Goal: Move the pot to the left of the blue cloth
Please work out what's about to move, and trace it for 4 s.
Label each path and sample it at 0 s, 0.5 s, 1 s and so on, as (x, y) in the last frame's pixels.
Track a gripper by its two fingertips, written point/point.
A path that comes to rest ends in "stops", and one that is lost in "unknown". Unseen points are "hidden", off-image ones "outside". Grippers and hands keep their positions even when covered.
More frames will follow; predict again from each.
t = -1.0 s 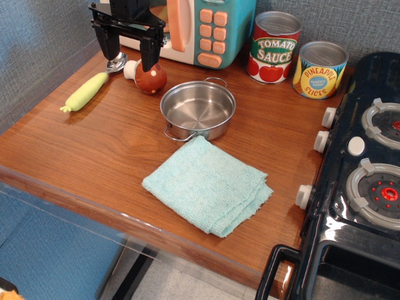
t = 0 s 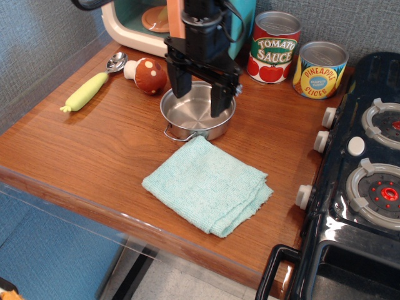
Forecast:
small steel pot: (198, 111) (203, 111) (208, 111) (196, 103) (134, 95) (95, 121) (79, 126) stops
black robot gripper: (181, 96)/(217, 116) (203, 114)/(230, 131) (226, 131)/(242, 146) (217, 118)/(224, 124) (159, 111)/(167, 116) (117, 137)/(125, 142) (102, 144)/(110, 151) (93, 125)/(122, 138) (92, 111)/(131, 125)

